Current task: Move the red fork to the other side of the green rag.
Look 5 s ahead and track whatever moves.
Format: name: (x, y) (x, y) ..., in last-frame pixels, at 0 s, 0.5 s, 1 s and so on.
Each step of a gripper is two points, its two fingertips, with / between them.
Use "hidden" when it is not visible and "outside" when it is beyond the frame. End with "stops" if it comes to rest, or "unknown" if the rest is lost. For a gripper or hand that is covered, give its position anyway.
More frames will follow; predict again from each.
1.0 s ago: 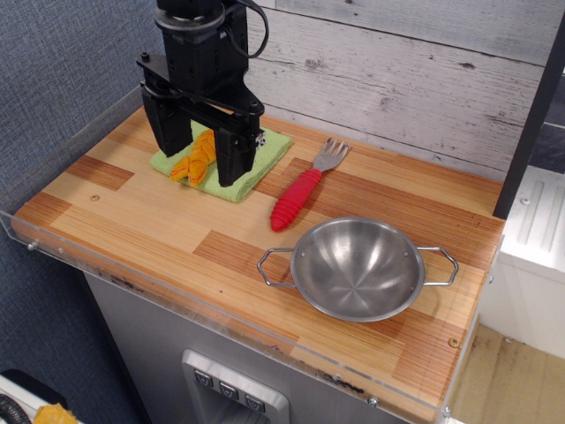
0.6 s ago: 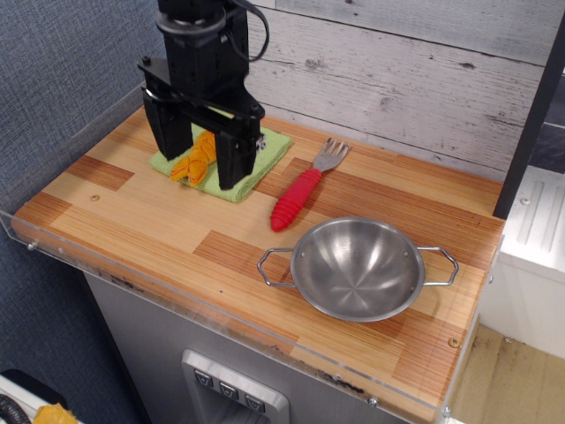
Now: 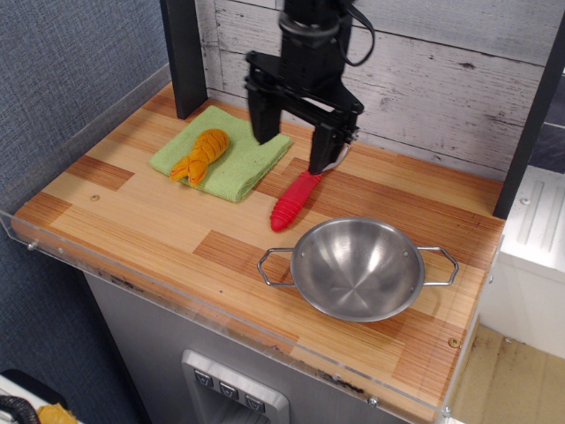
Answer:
red-handled fork: (307, 185) (307, 185) (307, 185) (300, 183) (296, 181) (255, 132) (148, 111) (99, 170) (120, 165) (120, 158) (124, 165)
black robot gripper: (265, 140)/(321, 170) (266, 161)/(315, 189) (255, 184)/(307, 207) (260, 192)/(306, 213) (271, 196)/(298, 209) (232, 140)/(258, 153) (121, 122)/(148, 132) (71, 182)/(99, 192) (93, 175)/(116, 185) (90, 161)/(115, 173) (94, 147)/(132, 164)

